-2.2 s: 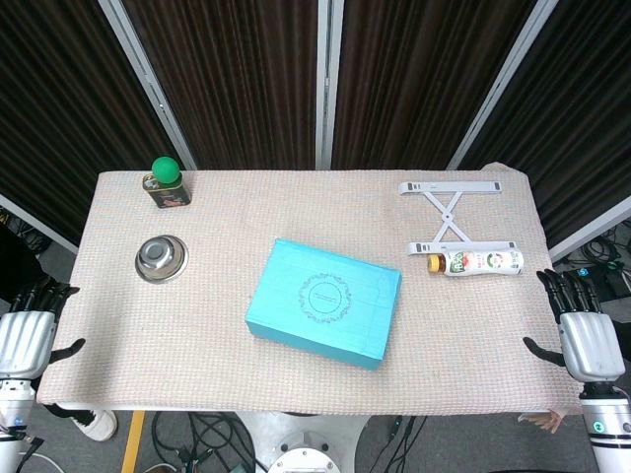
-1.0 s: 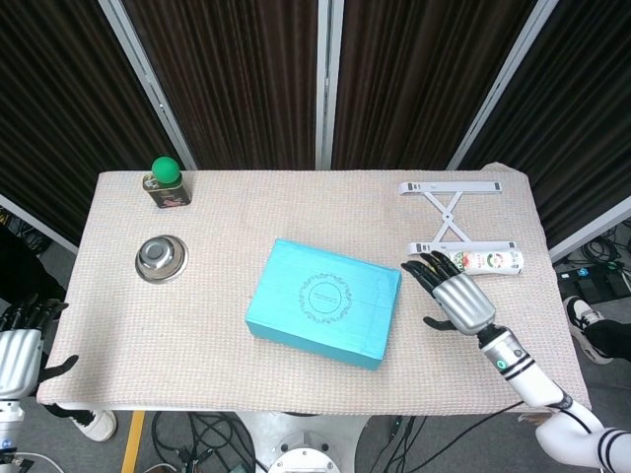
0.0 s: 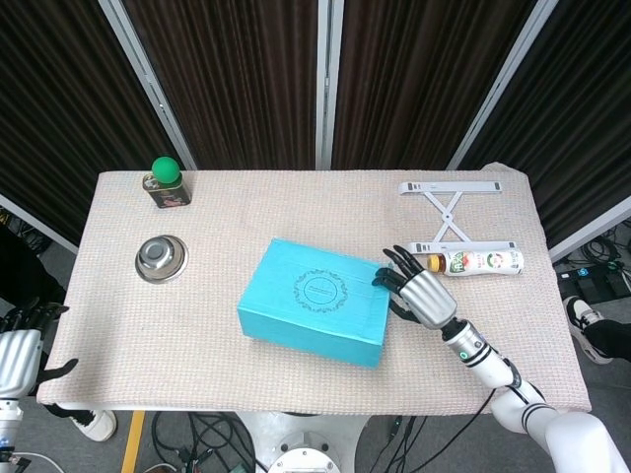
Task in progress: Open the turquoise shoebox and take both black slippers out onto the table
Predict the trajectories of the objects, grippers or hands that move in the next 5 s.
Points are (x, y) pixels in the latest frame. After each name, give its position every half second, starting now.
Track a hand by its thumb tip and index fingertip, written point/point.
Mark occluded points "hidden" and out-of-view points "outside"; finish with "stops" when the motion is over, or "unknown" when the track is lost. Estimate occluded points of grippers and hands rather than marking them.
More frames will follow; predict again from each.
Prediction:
turquoise shoebox: (317, 302) (321, 293) (329, 264) stops
black slipper: hidden (326, 308) (326, 308) (326, 308) (326, 308) (326, 308) (326, 308) (325, 310) (322, 308) (327, 294) (410, 289)
left robot hand: (77, 361)/(69, 307) (79, 358)/(71, 306) (79, 356)/(71, 304) (80, 354)/(73, 302) (83, 354)/(76, 302) (82, 357)/(74, 305) (81, 360)/(72, 308) (81, 361)/(72, 309) (82, 360)/(73, 309) (83, 357)/(75, 306) (91, 351)/(85, 300)
right robot hand: (388, 302)/(373, 283) (400, 286)/(386, 257) (400, 237)/(418, 205) (407, 243)/(427, 202) (380, 303)/(371, 255) (361, 321)/(343, 270) (355, 324)/(332, 279) (348, 329)/(323, 289) (345, 326)/(325, 286) (349, 309)/(334, 276) (439, 310)/(421, 271)

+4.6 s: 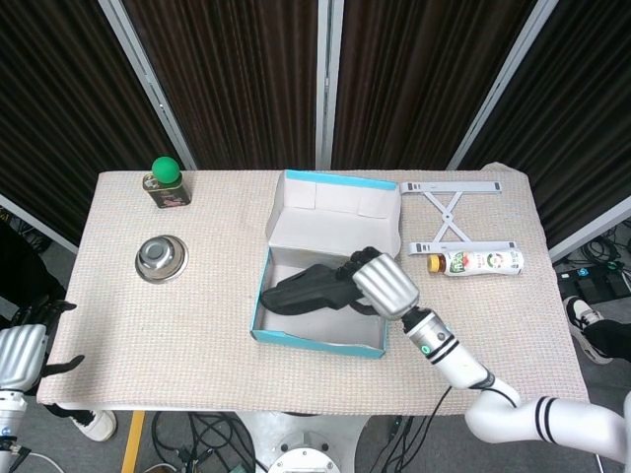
black slipper: (328, 290) (431, 289) (461, 312) (458, 306) stops
black slipper: (319, 289) (319, 289) (319, 289) (319, 289) (319, 289) (319, 289) (322, 291) (330, 293) (327, 289) (314, 277) (252, 251)
left robot hand: (84, 356)/(76, 305) (93, 350)/(87, 299) (107, 329)/(104, 277) (177, 290)/(189, 238) (264, 309)/(295, 266) (280, 304)/(305, 260) (287, 308)/(311, 264) (292, 309)/(313, 269) (292, 301)/(306, 267) (280, 290)/(291, 260) (208, 271)/(219, 236)
right robot hand: (351, 304)/(337, 274) (460, 311)/(442, 270) (494, 336)/(476, 294) (496, 303)/(490, 228) (502, 284)/(511, 210) (508, 285)/(518, 211) (513, 284)/(525, 210) (517, 282)/(532, 208) (516, 280)/(531, 206) (513, 280)/(529, 205) (508, 280)/(523, 205)

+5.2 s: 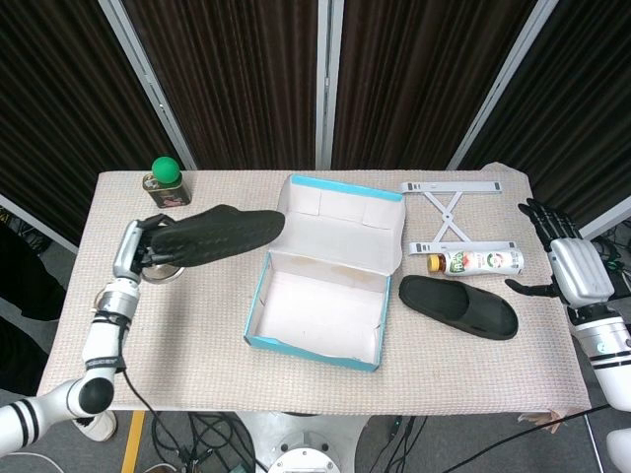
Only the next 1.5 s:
black slipper: (214, 236) (162, 266) (176, 274) (177, 276)
left robot hand: (166, 261)/(175, 223) (122, 288)/(118, 256) (147, 305)/(132, 256) (96, 305)/(79, 253)
right robot hand: (505, 281)/(519, 205) (503, 281)/(515, 207) (513, 285)/(527, 211) (517, 306)/(525, 239)

